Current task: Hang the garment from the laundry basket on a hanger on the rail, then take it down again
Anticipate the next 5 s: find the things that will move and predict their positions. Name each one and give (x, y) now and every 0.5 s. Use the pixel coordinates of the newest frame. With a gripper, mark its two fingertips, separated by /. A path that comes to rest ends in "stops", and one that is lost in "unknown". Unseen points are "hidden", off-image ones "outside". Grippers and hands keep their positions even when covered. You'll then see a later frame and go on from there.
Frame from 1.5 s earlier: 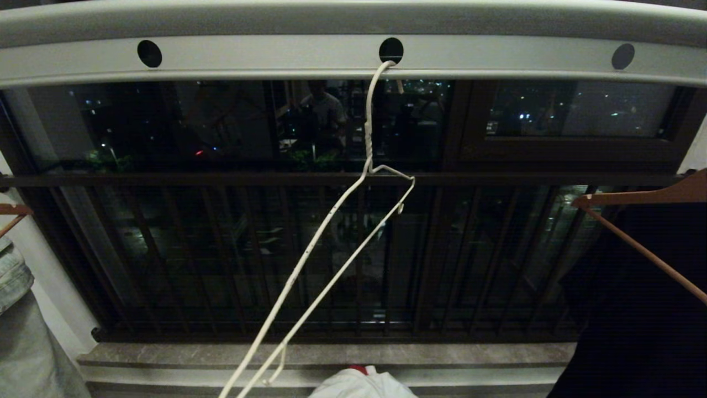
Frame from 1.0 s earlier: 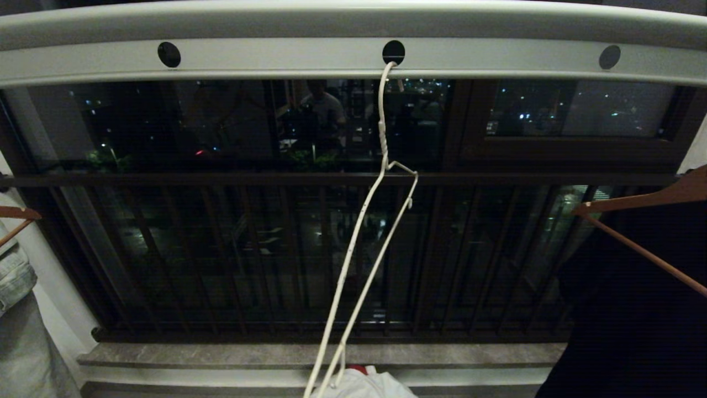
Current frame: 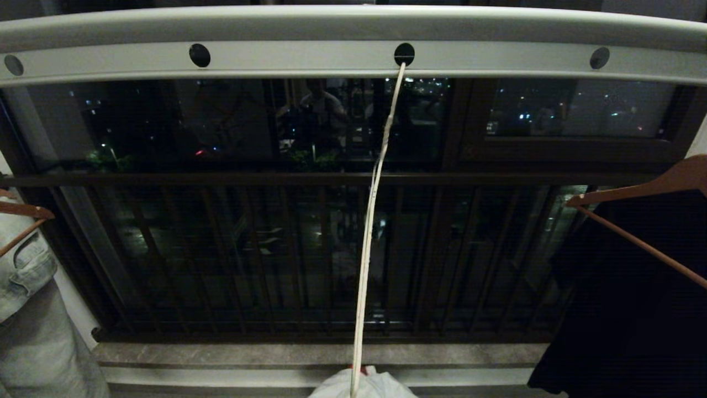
white wire hanger: (372, 232) (377, 237) (381, 241) (376, 238) (372, 235) (363, 231) (379, 221) (347, 221) (348, 214) (349, 209) (348, 206)
robot's right gripper: outside outside (569, 141)/(569, 141) (498, 175)/(499, 175) (461, 195)/(462, 195) (426, 194)/(426, 194) (413, 148)/(413, 148) (407, 128)/(408, 128) (399, 126)/(400, 126) (391, 130)/(392, 130) (379, 137)/(380, 137)

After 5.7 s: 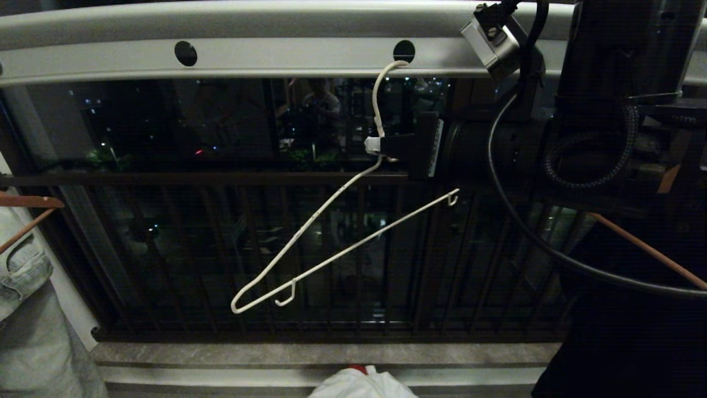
white wire hanger: (347, 201) (357, 209) (375, 221) (376, 232) (378, 234) (393, 234) (403, 239) (409, 240) (412, 237) (414, 232) (414, 223)
robot's right gripper: (372, 143)/(373, 144) (373, 144)/(374, 144) (382, 156)/(384, 157) (404, 173)/(428, 174) (404, 183)/(453, 182) (362, 220)/(421, 208) (369, 224)/(432, 205) (379, 228)/(443, 206) (386, 232)/(450, 209) (400, 242)/(463, 218) (409, 250)/(471, 224)

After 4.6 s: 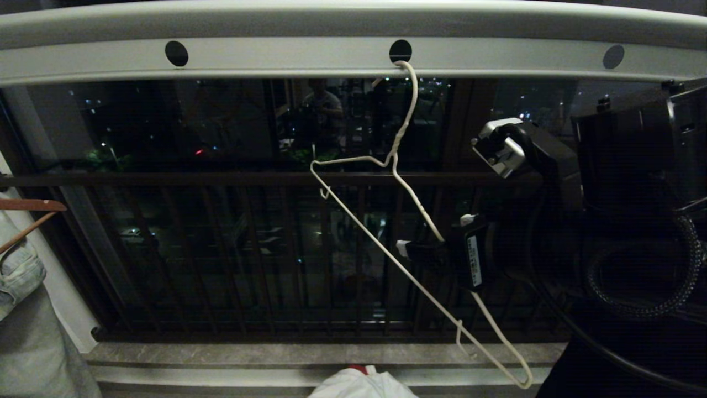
white wire hanger: (415, 230) (414, 222) (429, 213) (454, 207) (455, 207) (456, 210) (457, 219) (459, 218) (465, 212) (483, 215) (495, 251)
robot's right gripper: (402, 244)/(465, 220) (411, 253)/(473, 226) (429, 252)/(466, 235) (448, 238)/(451, 237) (452, 236)/(455, 235) (461, 232)/(464, 231) (464, 247)/(467, 245) (463, 248)/(466, 246) (465, 244)/(468, 242) (487, 248)/(490, 245) (528, 305)/(530, 302)

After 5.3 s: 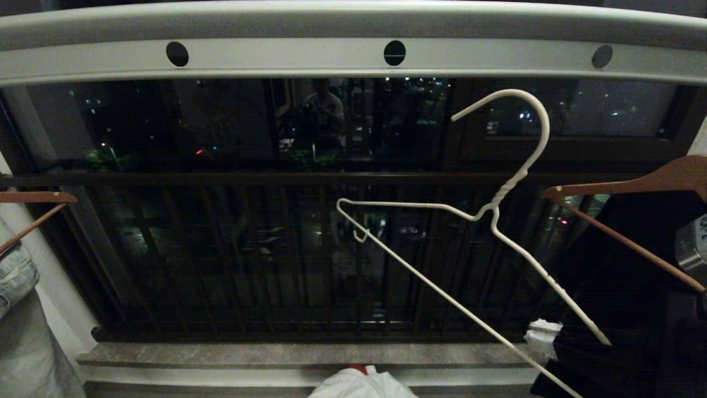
white wire hanger: (498, 279) (463, 285) (461, 283) (461, 281) (462, 284) (465, 287) (466, 289) (465, 292) (463, 297) (463, 296) (465, 290)
white T-shirt with blue print: (362, 391) (362, 391) (362, 391) (364, 390) (365, 388) (366, 386) (367, 383) (368, 378) (369, 369) (371, 360) (372, 352)
robot's right gripper: (527, 331)/(529, 328) (498, 332)/(499, 329) (495, 327)/(497, 324) (495, 325)/(497, 322) (497, 325)/(499, 322) (502, 331)/(504, 327) (503, 332)/(505, 328) (502, 336)/(504, 332) (500, 342)/(502, 338) (502, 339)/(504, 335) (503, 334)/(505, 331)

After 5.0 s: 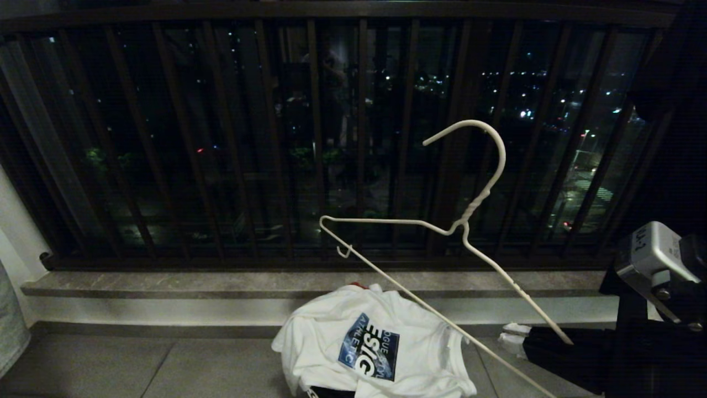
white wire hanger: (465, 290) (478, 280) (493, 265) (501, 259) (509, 252) (514, 245) (515, 243) (518, 240) (531, 227) (545, 214) (567, 192)
white T-shirt with blue print: (372, 352) (372, 352) (372, 352) (373, 344) (374, 337) (376, 329) (379, 321) (381, 315) stops
robot's right gripper: (503, 334)/(505, 331) (512, 327)/(514, 323) (524, 314)/(525, 311) (532, 306)/(534, 303) (537, 304)/(538, 301) (538, 304)/(540, 301) (539, 298)/(540, 295) (536, 300)/(538, 297) (551, 282)/(553, 279) (555, 275)/(557, 273) (575, 257)/(577, 254)

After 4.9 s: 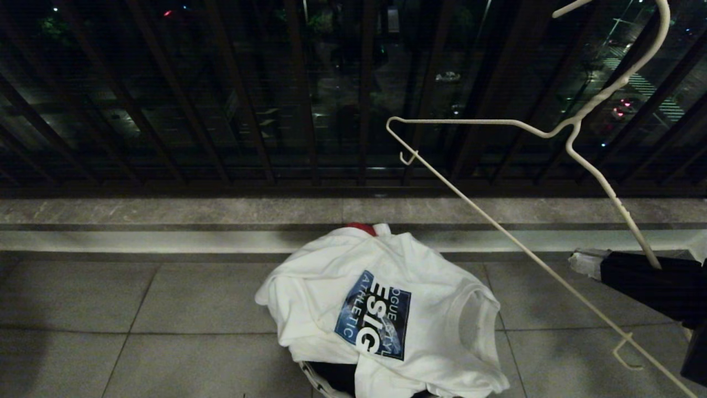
white wire hanger: (564, 195) (585, 175) (598, 162) (609, 152) (613, 148) (623, 143) (627, 142) (629, 139) (630, 138) (625, 141) (624, 141)
white T-shirt with blue print: (382, 313) (382, 313) (382, 313) (382, 313) (382, 313) (382, 313) (382, 313) (375, 307) (354, 303) (345, 303) (346, 303)
robot's left gripper: outside (94, 340)/(96, 342) (277, 265)/(279, 266) (349, 282)/(363, 287) (340, 289)/(376, 302) (343, 287)/(380, 300) (354, 293)/(356, 294) (334, 268)/(336, 268) (259, 297)/(261, 297) (224, 345)/(232, 348) (233, 308)/(272, 322)
robot's right gripper: (574, 259)/(576, 256) (589, 238)/(592, 236) (599, 215)/(601, 213) (604, 208)/(607, 206) (606, 207)/(609, 206) (620, 203)/(623, 201) (622, 202)/(625, 201) (624, 201)/(627, 199) (627, 199)/(630, 197) (621, 202)/(624, 200) (618, 202)/(621, 201)

